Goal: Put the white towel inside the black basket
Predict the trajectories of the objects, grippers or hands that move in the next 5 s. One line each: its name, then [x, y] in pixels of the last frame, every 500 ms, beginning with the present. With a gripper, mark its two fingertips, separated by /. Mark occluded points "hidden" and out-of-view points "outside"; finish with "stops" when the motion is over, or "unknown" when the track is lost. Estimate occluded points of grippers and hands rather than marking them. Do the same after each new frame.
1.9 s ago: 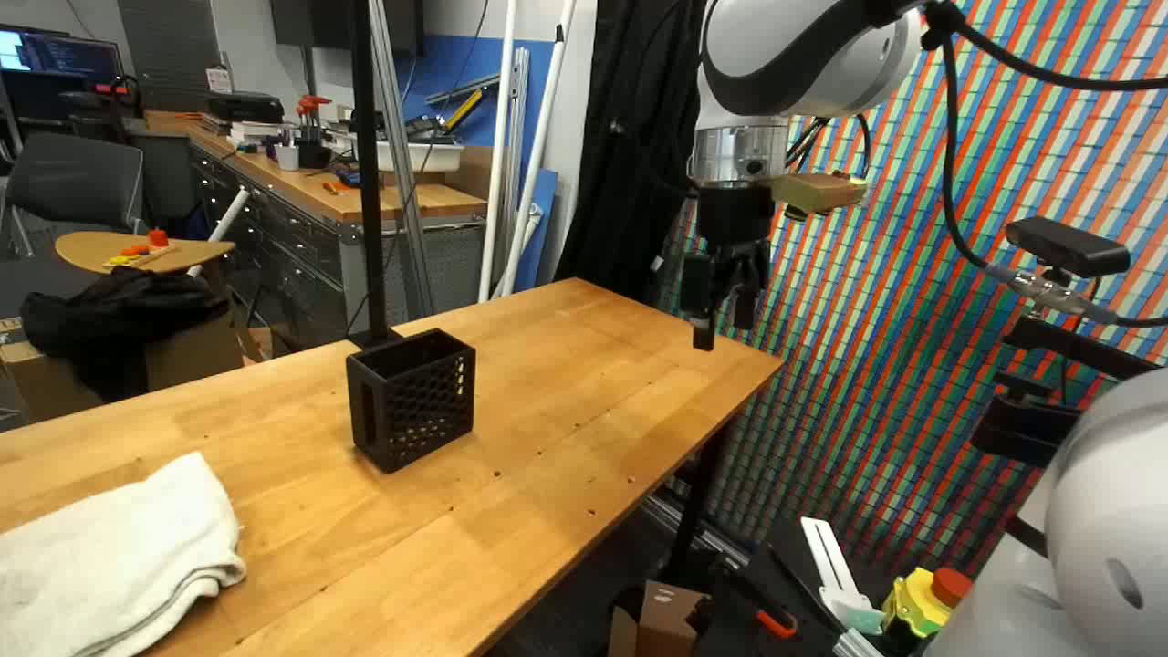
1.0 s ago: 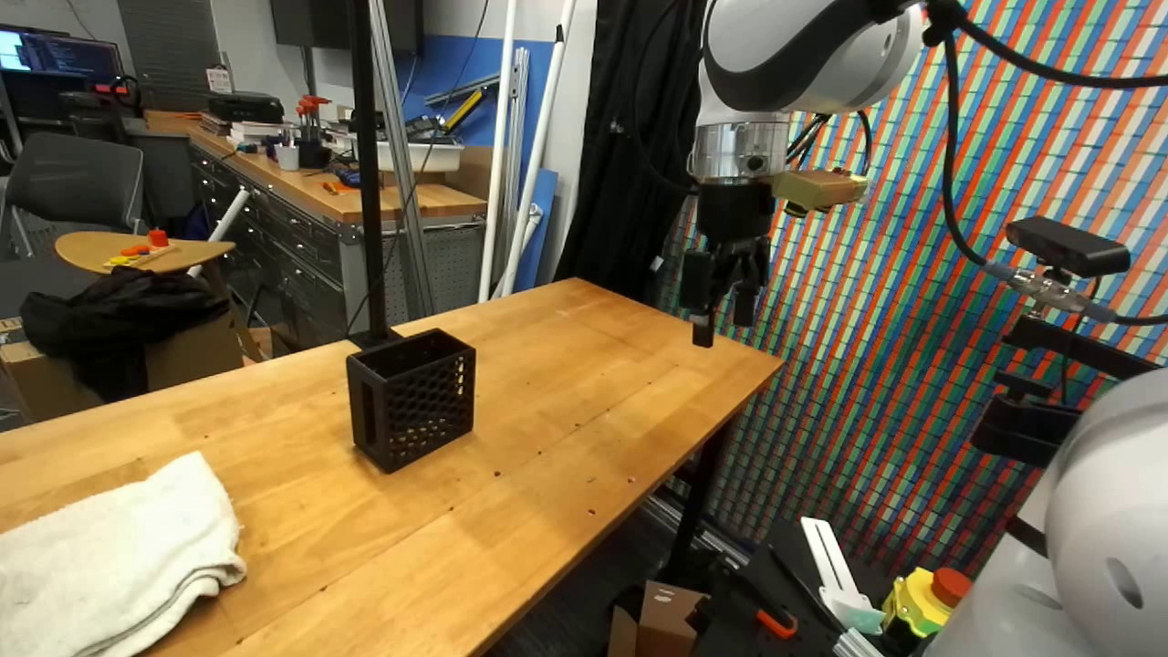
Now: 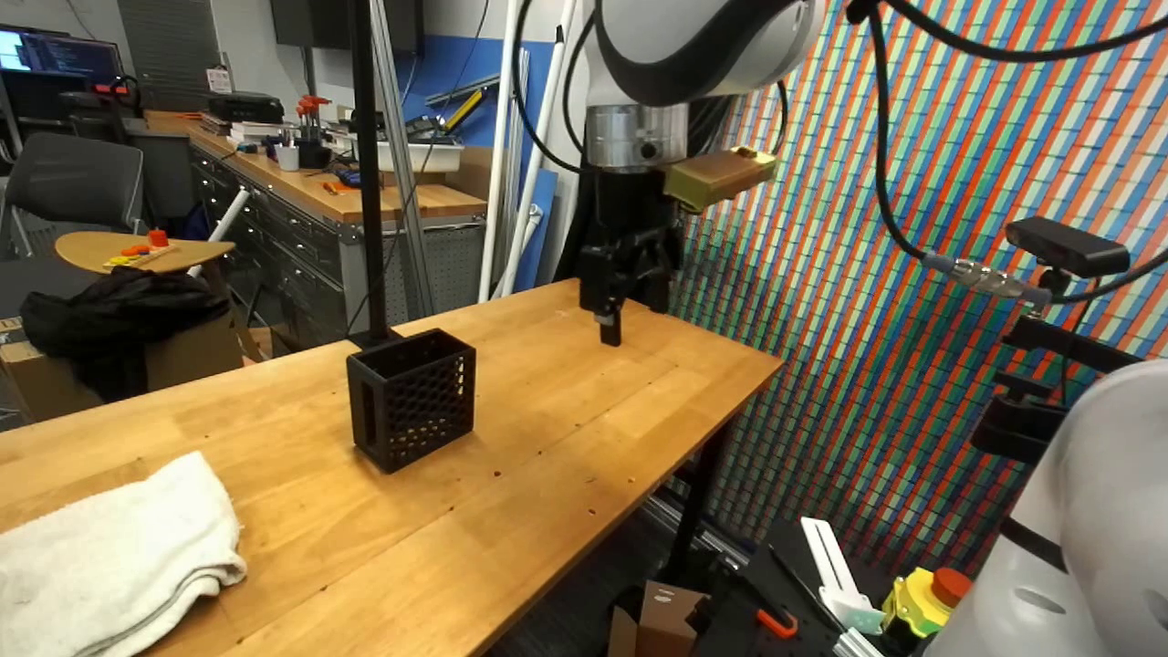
white towel: [100, 566] [100, 566] [100, 566] [100, 566] [100, 566] [100, 566] [102, 567] [113, 575] [154, 560] [233, 474] [337, 368]
gripper: [659, 311]/[616, 341] [521, 289]/[460, 316] [389, 296]/[308, 324] [255, 342]/[145, 382] [187, 419]/[66, 469] [155, 497]/[26, 556] [172, 530]/[54, 591] [171, 561]/[87, 610] [173, 556]/[155, 566] [238, 459]/[237, 459] [331, 334]/[329, 334]

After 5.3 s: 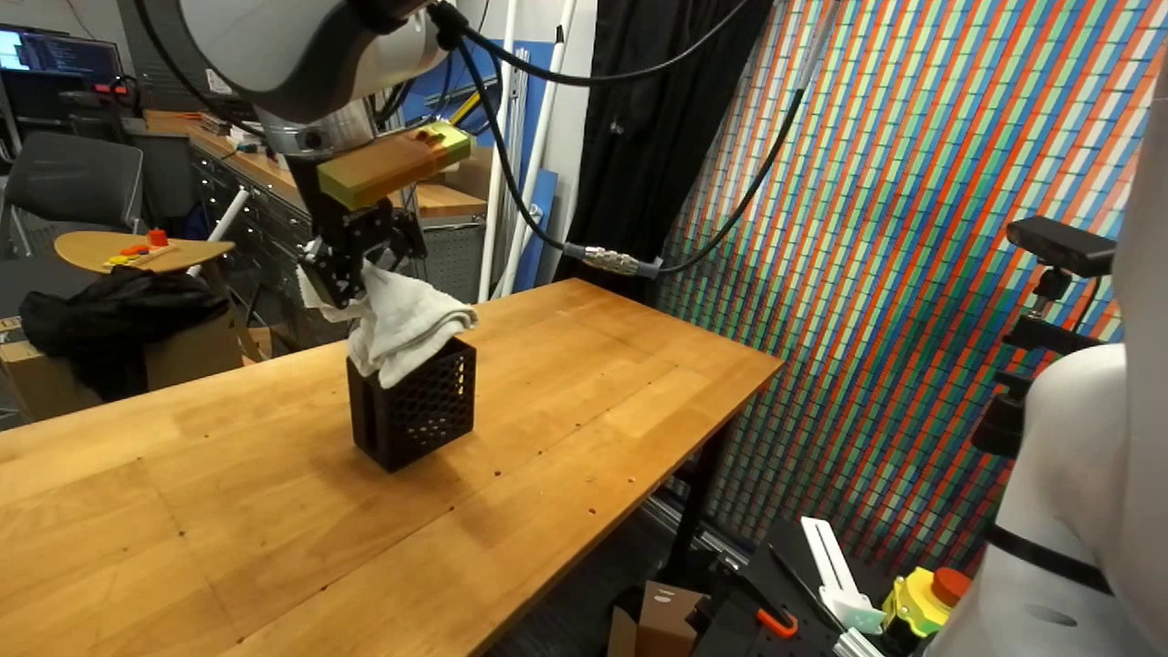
white towel: [396, 319] [414, 334] [427, 349] [418, 364] stops
gripper: [387, 304]/[387, 304] [428, 306]/[428, 306] [424, 345]/[423, 345] [406, 373]/[405, 374] [403, 387]/[402, 387] [407, 385]/[399, 389] [426, 346]/[390, 368] [435, 330]/[405, 351] [433, 324]/[427, 329] [433, 327]/[427, 331] [431, 343]/[425, 347]

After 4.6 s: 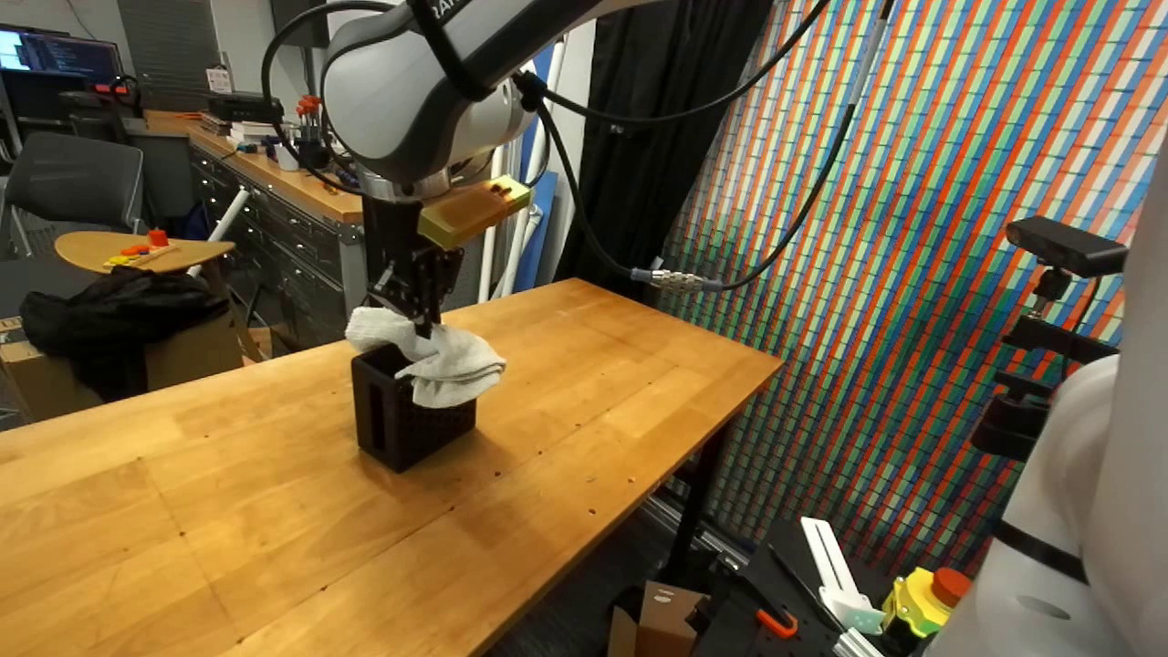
gripper: [434, 329]/[428, 334] [429, 346]/[422, 351] [422, 371]/[415, 375] [418, 404]/[412, 408] [419, 404]/[413, 408] [429, 382]/[423, 386] [430, 376]/[424, 380] [429, 381]/[423, 385] [433, 376]/[415, 391] [443, 358]/[403, 389] [463, 298]/[425, 332]

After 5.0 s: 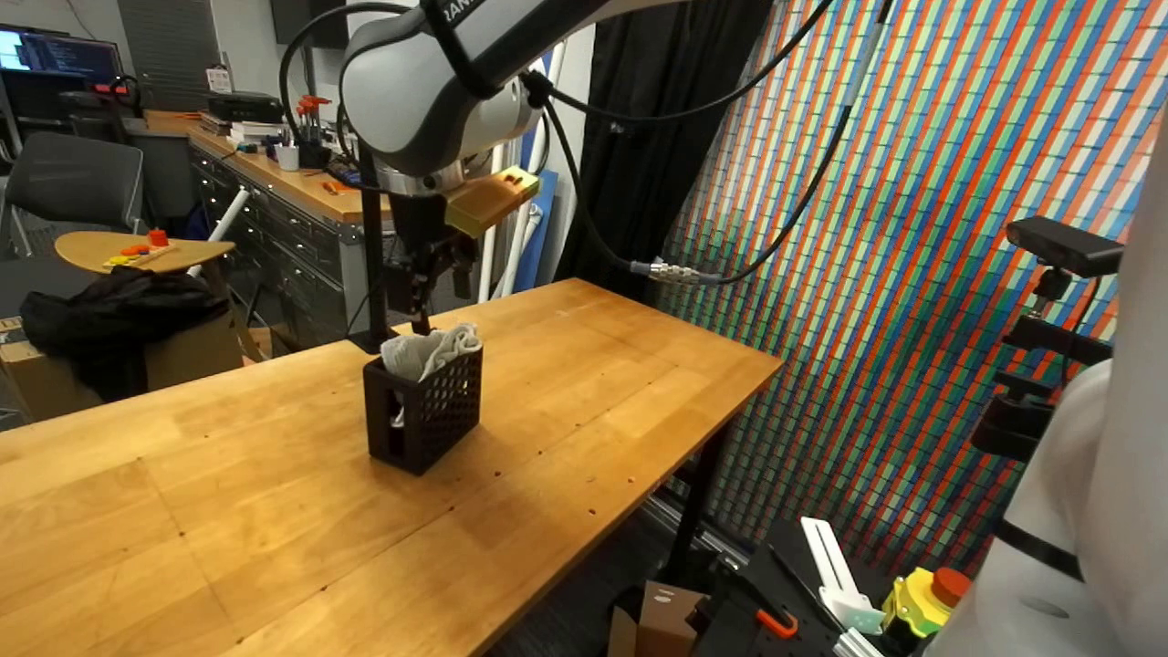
white towel: [425, 369] [425, 369] [425, 369] [424, 370] [422, 376] [419, 387] [410, 409] stops
gripper: [463, 298]/[425, 332] [463, 291]/[442, 310] [461, 316]/[460, 316] [464, 326]/[463, 327] [441, 340]/[440, 341] [435, 354]/[434, 355] [425, 404]/[424, 405] [420, 408]/[419, 408] [429, 367]/[428, 368] [466, 315]/[465, 316] [484, 303]/[475, 313]

